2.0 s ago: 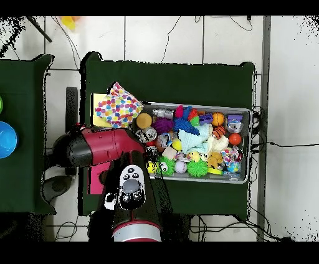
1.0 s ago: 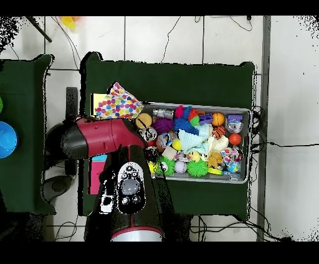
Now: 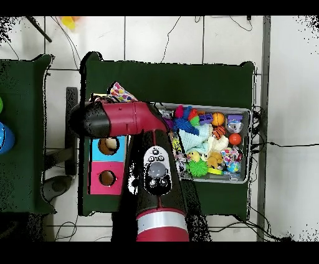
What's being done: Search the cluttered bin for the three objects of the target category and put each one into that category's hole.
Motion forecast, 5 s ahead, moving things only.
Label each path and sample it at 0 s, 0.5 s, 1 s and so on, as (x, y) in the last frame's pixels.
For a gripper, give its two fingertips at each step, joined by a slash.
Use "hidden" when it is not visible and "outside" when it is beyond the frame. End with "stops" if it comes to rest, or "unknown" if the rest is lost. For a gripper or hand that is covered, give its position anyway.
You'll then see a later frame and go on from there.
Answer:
blue bowl: (0, 137) (0, 138) (5, 144) stops
gripper: (113, 100)/(113, 100) (115, 101)/(115, 101) (107, 104)/(107, 104) (108, 104)/(108, 104) (112, 103)/(112, 103) (114, 101)/(114, 101) (114, 104)/(114, 104) (114, 106)/(114, 106) (113, 108)/(113, 108) (110, 111)/(110, 111) (111, 111)/(111, 111)

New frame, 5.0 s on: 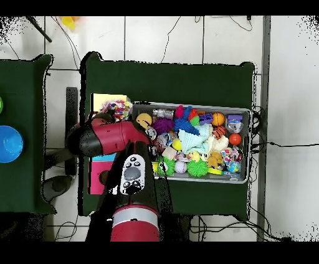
gripper: (112, 111)/(112, 111) (114, 110)/(114, 110) (114, 109)/(114, 109) (115, 108)/(115, 108) (114, 108)/(114, 108) (114, 108)/(114, 108) (113, 110)/(113, 110) (111, 110)/(111, 110) (109, 109)/(109, 109) (110, 107)/(110, 107) (113, 100)/(113, 100)

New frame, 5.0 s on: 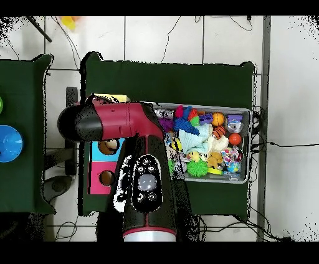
blue bowl: (5, 144) (5, 144) (5, 144) (5, 144) (6, 144) (7, 147) (8, 150) (7, 152) (3, 163) (0, 176) hidden
gripper: (114, 100)/(114, 100) (115, 99)/(115, 99) (116, 102)/(116, 102) (116, 102)/(116, 102) (117, 102)/(117, 102) (117, 102)/(117, 102) (116, 102)/(116, 102) (116, 105)/(116, 105) (116, 105)/(116, 105) (114, 105)/(114, 105) (111, 108)/(111, 108)

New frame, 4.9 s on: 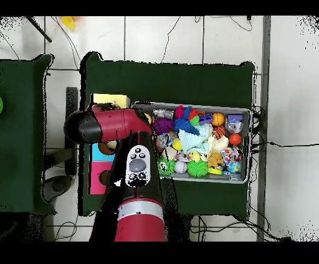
gripper: (111, 106)/(111, 106) (111, 109)/(111, 109) (111, 109)/(111, 109) (106, 108)/(106, 108) (103, 103)/(103, 103) (111, 109)/(111, 109) (117, 113)/(117, 113) (115, 115)/(115, 115) (115, 116)/(115, 116) (117, 119)/(117, 119) (116, 116)/(116, 116)

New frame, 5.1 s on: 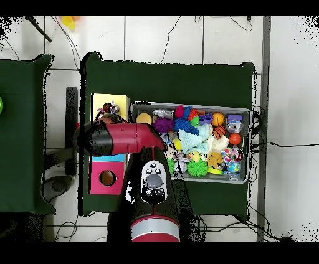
gripper: (116, 115)/(116, 115) (115, 114)/(115, 114) (110, 111)/(110, 111) (108, 107)/(108, 107) (112, 109)/(112, 109) (112, 107)/(112, 107) (109, 106)/(109, 106) (102, 109)/(102, 109) (103, 108)/(103, 108) (136, 93)/(136, 93) (176, 90)/(176, 90)

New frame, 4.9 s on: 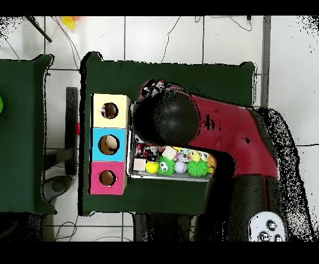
gripper: (172, 90)/(172, 90) (182, 90)/(182, 90) (171, 89)/(171, 89) (162, 93)/(164, 94) (159, 92)/(171, 96) (173, 92)/(185, 97) (197, 94)/(208, 100) (198, 95)/(209, 101) (194, 98)/(205, 103) (202, 105)/(213, 110) (208, 111)/(218, 115)

